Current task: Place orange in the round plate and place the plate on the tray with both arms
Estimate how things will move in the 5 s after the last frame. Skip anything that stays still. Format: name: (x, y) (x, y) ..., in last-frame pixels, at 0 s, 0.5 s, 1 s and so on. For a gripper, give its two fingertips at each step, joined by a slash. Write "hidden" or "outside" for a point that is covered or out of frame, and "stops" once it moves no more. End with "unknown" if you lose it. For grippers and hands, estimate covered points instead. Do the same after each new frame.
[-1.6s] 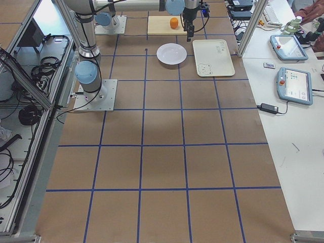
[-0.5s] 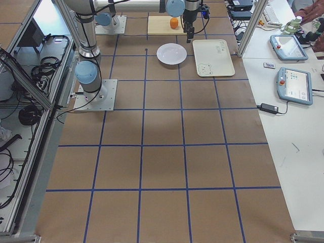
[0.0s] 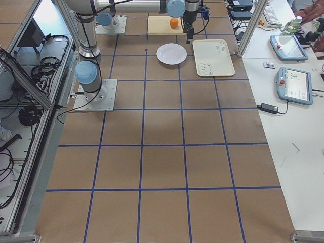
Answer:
orange: (174, 23) (174, 23) (174, 23) (174, 23) (174, 23) (175, 22) (175, 21) (176, 30) (174, 43) (173, 50) (172, 52)
robot's left gripper: outside outside outside (174, 6)/(175, 13) (175, 13)/(175, 20) (175, 18)/(174, 25) (176, 18)/(176, 24) (177, 25)/(178, 30) (175, 41)/(177, 46) (171, 47)/(173, 52) (177, 33)/(180, 39)

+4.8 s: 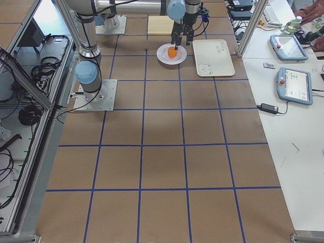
orange: (172, 52) (172, 52) (172, 52) (172, 52) (172, 52) hidden hidden hidden hidden hidden (188, 47)
white round plate: (172, 54) (172, 54) (172, 54) (172, 54) (172, 54) (172, 54) (172, 54) (172, 54) (172, 54) (174, 52) (184, 49)
robot's left gripper: (172, 43)/(176, 48) (177, 17)/(179, 23) outside/(174, 4) outside outside stops
robot's right gripper: (185, 36)/(188, 45) (185, 36)/(188, 46) (186, 42)/(188, 53) (180, 50)/(181, 62) (175, 55)/(175, 67) (174, 55)/(173, 67) (172, 54)/(171, 66) (171, 54)/(169, 66) (170, 56)/(168, 65) (171, 59)/(171, 60) (180, 56)/(180, 57)

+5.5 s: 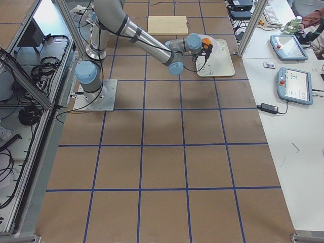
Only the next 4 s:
orange: (206, 43) (212, 46) (218, 49) (216, 50) hidden hidden hidden (207, 53) (207, 53)
white round plate: (202, 45) (208, 48) (214, 52) (212, 53) stops
robot's right gripper: (198, 53)/(198, 54) (212, 56)/(212, 58) (210, 59)/(210, 60) (208, 59)/(208, 60) (208, 58)/(207, 62) (214, 53)/(212, 60) (218, 53)/(217, 60) (209, 46)/(208, 52) (189, 35)/(189, 42)

